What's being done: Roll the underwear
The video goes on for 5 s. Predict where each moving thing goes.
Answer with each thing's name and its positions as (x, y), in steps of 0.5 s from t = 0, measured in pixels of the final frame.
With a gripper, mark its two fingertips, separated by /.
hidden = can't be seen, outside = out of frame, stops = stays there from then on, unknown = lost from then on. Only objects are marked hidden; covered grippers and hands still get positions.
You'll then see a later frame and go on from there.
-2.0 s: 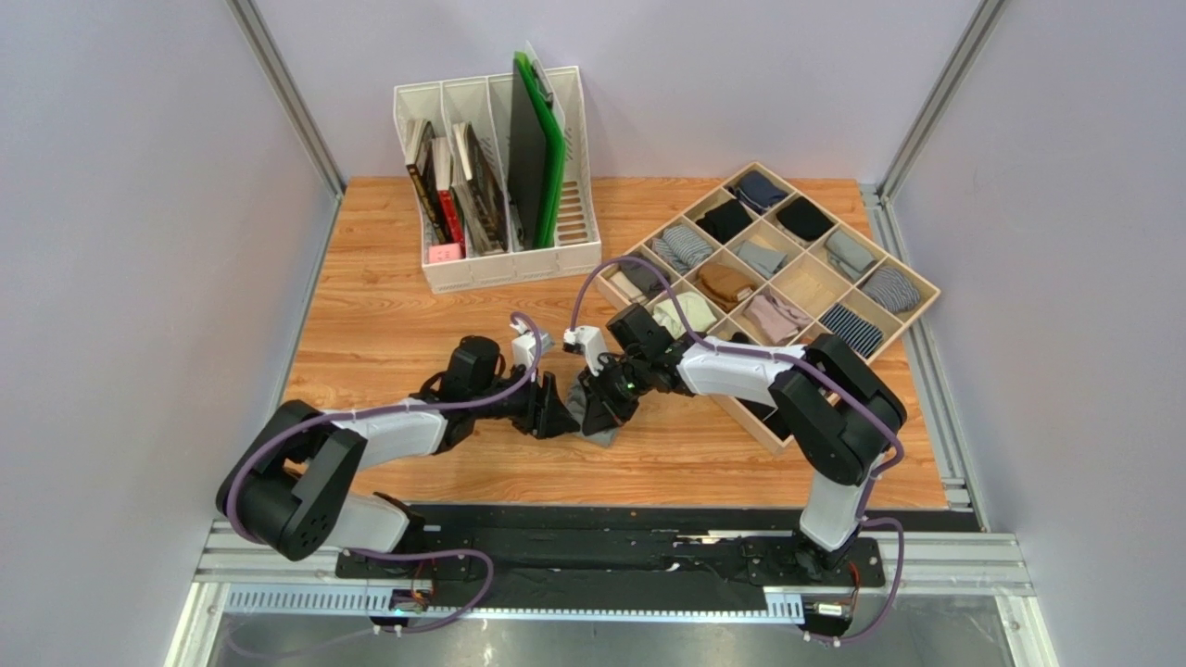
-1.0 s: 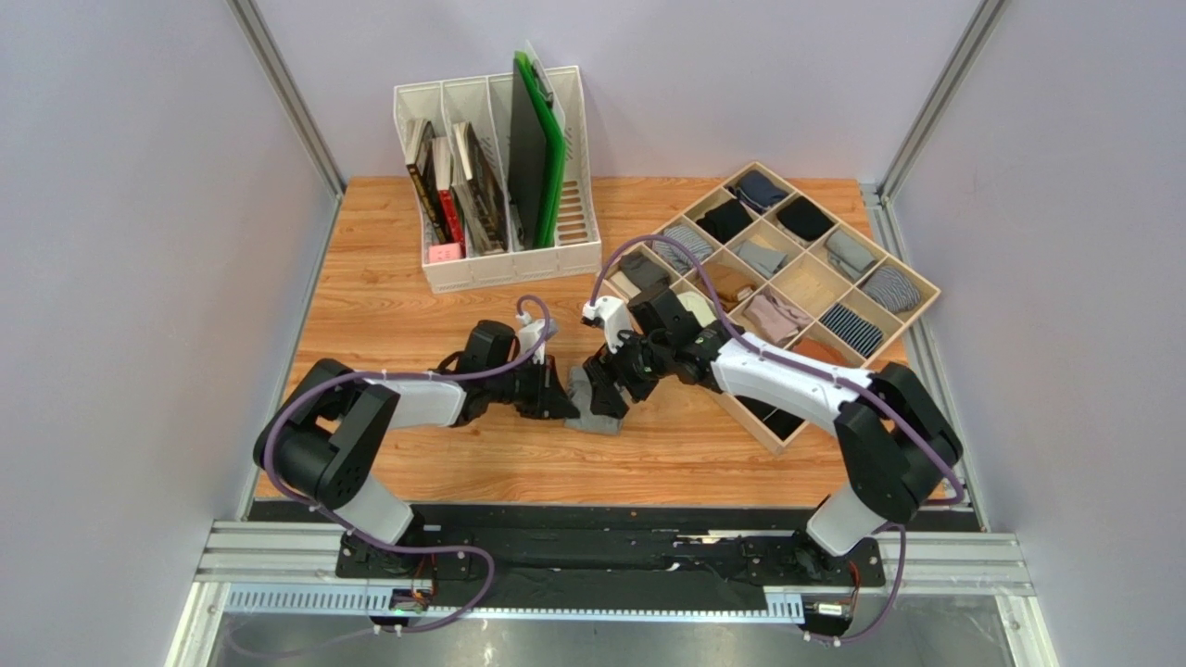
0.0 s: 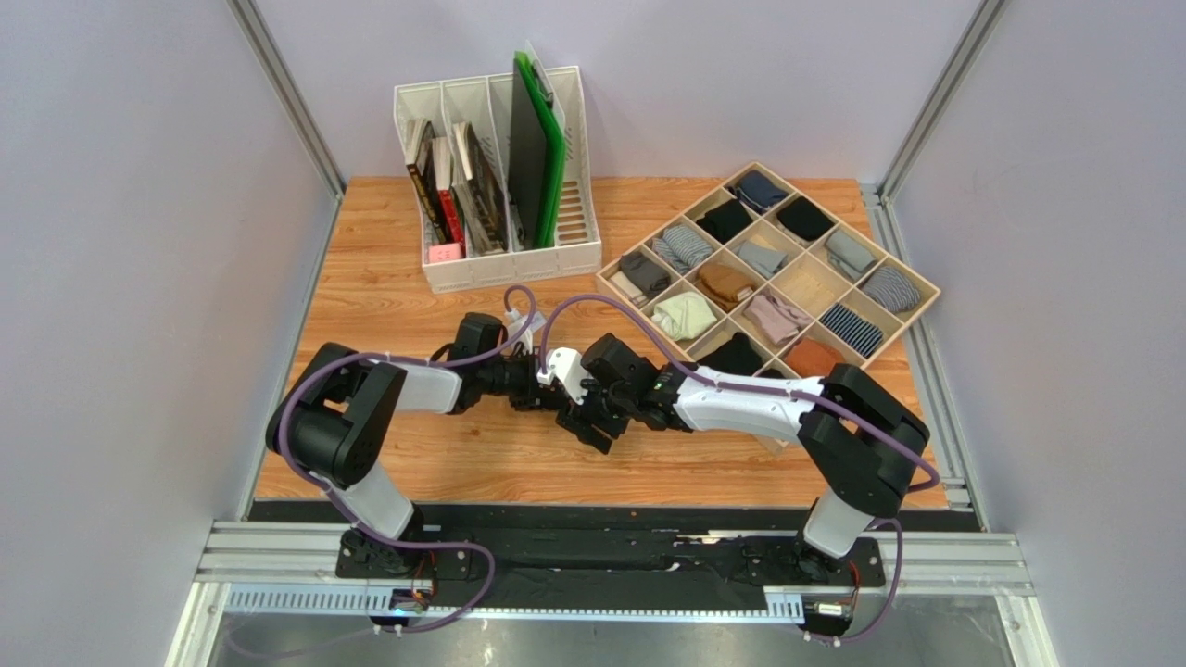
robot's left gripper: (573, 407)/(573, 407) (574, 406)/(574, 406) (564, 394)/(577, 393) (545, 398)/(564, 398) (557, 406)/(564, 405) (565, 406)/(565, 406) (573, 405)/(573, 405) (573, 408)/(573, 408) (572, 409)/(572, 409) (572, 409)/(572, 409) (562, 391)/(580, 391)
robot's right gripper: (584, 438)/(598, 405) (587, 412)/(593, 398) (585, 406)/(585, 405) (584, 414)/(584, 414) (581, 422)/(581, 422) (577, 431)/(588, 408) (596, 444)/(606, 416) (595, 436)/(604, 409) (593, 441)/(603, 414) (599, 425)/(601, 420) (592, 439)/(592, 438)

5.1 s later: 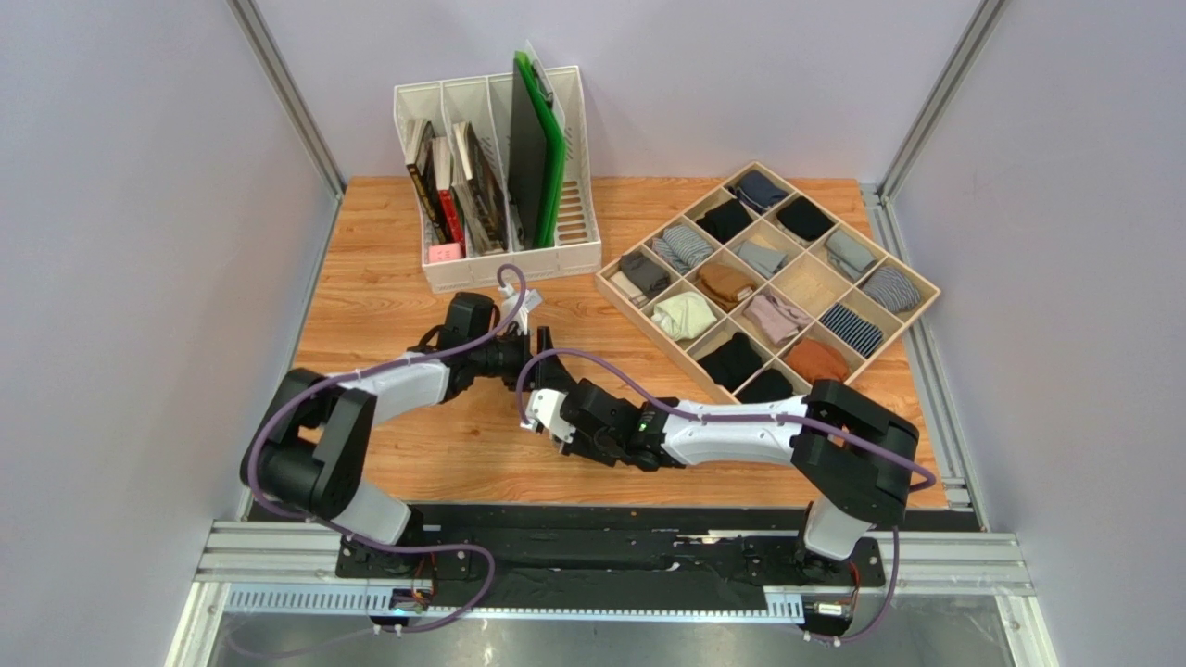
grey underwear: hidden (580, 430) (584, 424) (586, 420) (588, 417) (593, 405) (595, 399) (595, 397) (595, 395) (597, 394) (627, 359)
robot's left gripper: (559, 387)/(578, 387) (531, 409)/(552, 411) (544, 414)/(561, 421) (550, 429)/(567, 435) (564, 427)/(564, 427) (571, 416)/(571, 416) (572, 406)/(572, 406) (573, 404)/(573, 404) (573, 403)/(573, 403) (565, 401)/(578, 401) (548, 383)/(575, 386)
robot's right gripper: (590, 442)/(590, 441) (591, 448)/(592, 447) (589, 441)/(589, 440) (589, 438)/(589, 437) (588, 436)/(591, 433) (586, 421)/(606, 399) (586, 398)/(610, 372) (586, 395)/(609, 372) (590, 395)/(595, 389) (595, 392)/(597, 390) (624, 357)/(627, 355)

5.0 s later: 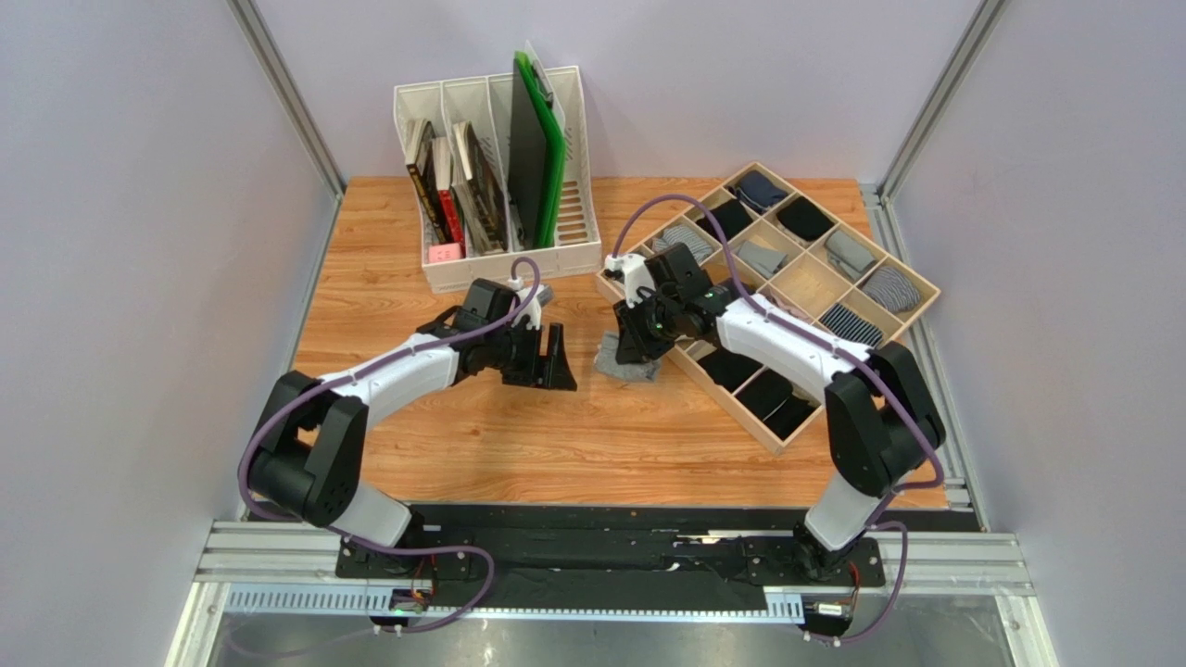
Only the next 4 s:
grey underwear: (626, 359) (703, 297) (779, 276) (809, 276) (807, 283) (807, 287) (808, 287) (808, 287) hidden
robot's left gripper: (548, 383)/(575, 386) (544, 380)/(573, 383) (548, 380)/(576, 383) (549, 382)/(577, 385) (549, 382)/(576, 385) (547, 384)/(574, 387) (546, 381)/(574, 384) (541, 375)/(569, 379) (524, 360)/(557, 368)
robot's right gripper: (624, 357)/(627, 355) (697, 299)/(701, 298) (791, 255)/(795, 254) (824, 259)/(828, 258) (805, 283)/(809, 281) (808, 283)/(813, 282) (793, 288)/(838, 273) (797, 248)/(851, 243) (720, 340)/(770, 335)

